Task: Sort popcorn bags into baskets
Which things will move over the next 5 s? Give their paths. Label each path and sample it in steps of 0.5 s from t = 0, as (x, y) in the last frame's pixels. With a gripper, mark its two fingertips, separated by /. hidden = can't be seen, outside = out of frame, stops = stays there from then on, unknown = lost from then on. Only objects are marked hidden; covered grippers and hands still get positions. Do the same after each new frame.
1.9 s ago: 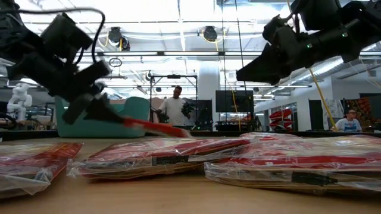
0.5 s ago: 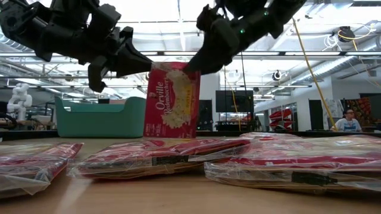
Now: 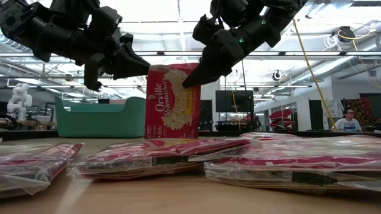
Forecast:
red popcorn bag: (173, 102) (182, 99) (176, 93) (174, 70) (176, 42) (181, 1) (185, 1) (181, 9) (143, 42) (116, 79) (109, 98)
robot's left gripper: (156, 71)/(156, 71) (154, 73)/(156, 74) (154, 81)/(155, 77) (153, 81)/(155, 75) (158, 63)/(159, 55) (160, 18)/(159, 10) outside (162, 11)/(162, 10) (124, 41)/(124, 40) (104, 72)/(105, 71) (101, 96)/(103, 96)
robot's right gripper: (186, 87)/(186, 88) (195, 84)/(195, 84) (192, 78)/(192, 79) (190, 61)/(191, 62) (190, 36)/(190, 37) outside outside (202, 19)/(203, 22) (203, 65)/(205, 67) (205, 73)/(207, 74) (205, 73)/(207, 74)

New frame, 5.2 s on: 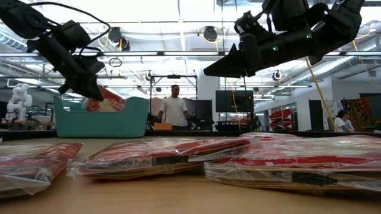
red popcorn bag: (287, 140) (287, 140) (287, 140) (287, 140) (287, 140) (287, 140) (285, 140) (243, 140) (240, 140) (238, 140) (235, 140)
robot's left gripper: (101, 101)/(102, 100) (97, 96)/(106, 96) (110, 87)/(118, 86) (140, 55)/(143, 50) (150, 48)/(152, 41) (165, 53)/(167, 47) (166, 55)/(168, 49) (166, 55)/(168, 50) (170, 75)/(174, 70) stops
robot's right gripper: (205, 73)/(207, 74) (205, 72)/(206, 74) (206, 74)/(207, 76) (234, 115)/(234, 118) (296, 114)/(291, 116) (329, 131)/(321, 128) (332, 146)/(321, 139) (295, 131)/(294, 131) (284, 125)/(283, 125) (296, 141)/(287, 135) (274, 129)/(274, 129)

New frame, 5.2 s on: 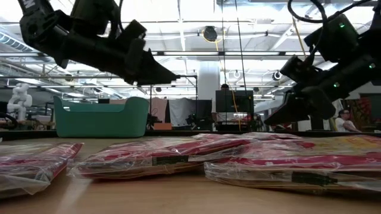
red popcorn bag: (233, 140) (233, 140) (233, 140) (231, 139) (229, 139) (228, 139) (227, 139) (218, 123) (219, 105) (213, 97) (201, 84)
robot's left gripper: (172, 83)/(177, 80) (202, 113)/(208, 114) (199, 133)/(201, 134) (201, 139)/(203, 140) (201, 140)/(203, 141) (199, 142)/(202, 143) (200, 141)/(202, 142) (188, 91)/(190, 91) (197, 68)/(201, 66) (209, 89)/(212, 89) (195, 67)/(196, 67)
robot's right gripper: (267, 122)/(267, 122) (273, 130)/(272, 127) (283, 138)/(276, 129) (275, 136)/(264, 127) (261, 138)/(257, 134) (278, 127)/(264, 115) (266, 143)/(255, 134) (250, 113)/(249, 113) (242, 79)/(242, 79) (240, 75)/(240, 75) (228, 60)/(228, 61)

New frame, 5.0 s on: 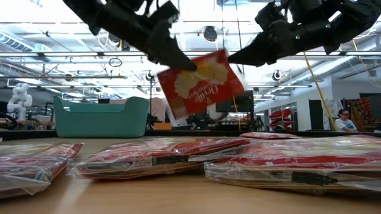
red popcorn bag: (201, 84) (178, 46) (170, 17) (166, 2) (173, 34) (184, 60) (186, 69) (174, 59) (162, 49) (154, 39) (153, 30)
robot's left gripper: (195, 67)/(196, 67) (171, 33)/(171, 33) (157, 11)/(157, 10) outside (154, 3)/outside (153, 32)/(155, 21) (176, 39)/(179, 30) (185, 53)/(186, 52) (161, 32)/(161, 32) (139, 28)/(139, 27) (140, 16)/(139, 15)
robot's right gripper: (228, 60)/(228, 61) (230, 55)/(232, 60) (201, 42)/(202, 51) (170, 29)/(172, 39) (179, 56)/(179, 56) (224, 82)/(224, 83) (227, 85)/(227, 86) (224, 86)/(224, 86) (214, 83)/(213, 85) (197, 40)/(198, 47) (187, 39)/(188, 44)

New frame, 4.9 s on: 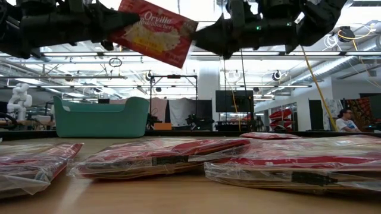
red popcorn bag: (154, 31) (152, 28) (154, 39) (155, 44) (136, 46) (115, 72) (110, 93) (106, 103) hidden hidden hidden
robot's left gripper: (140, 17)/(140, 16) (139, 15)/(139, 13) (141, 28)/(142, 20) (142, 31)/(142, 30) (125, 35)/(126, 34) (103, 63)/(104, 63) (110, 83)/(112, 82) (106, 101)/(111, 100) (105, 97)/(115, 96) (127, 71)/(132, 66) (140, 64)/(140, 59)
robot's right gripper: (190, 37)/(191, 43) (176, 34)/(176, 34) (178, 43)/(178, 43) (179, 47)/(179, 47) (190, 60)/(192, 61) (205, 76)/(207, 77) (203, 73)/(205, 74) (202, 70)/(203, 71) (201, 68)/(202, 70) (217, 92)/(219, 92) (252, 119)/(252, 116)

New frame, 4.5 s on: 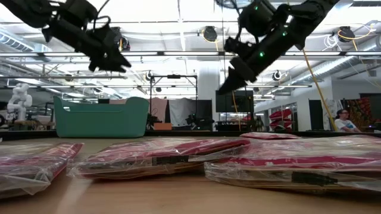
red popcorn bag: (271, 137) (271, 137) (271, 137) (271, 137) (271, 136) (257, 131) (243, 126) (236, 121) (234, 117) (216, 104) (194, 96)
robot's left gripper: (127, 71)/(132, 66) (140, 64)/(140, 59) (159, 60)/(158, 54) (166, 59)/(165, 52) (168, 55)/(167, 48) (172, 60)/(172, 54) (187, 103)/(190, 106) (220, 102)/(227, 115) (223, 115)/(223, 116) (209, 82)/(210, 83) (180, 73)/(180, 73)
robot's right gripper: (217, 92)/(219, 92) (252, 119)/(252, 116) (272, 122)/(269, 115) (275, 131)/(272, 124) (279, 137)/(279, 135) (257, 131)/(257, 131) (236, 115)/(236, 115) (230, 107)/(230, 107) (227, 101)/(227, 101) (232, 62)/(233, 65) (226, 54)/(227, 57)

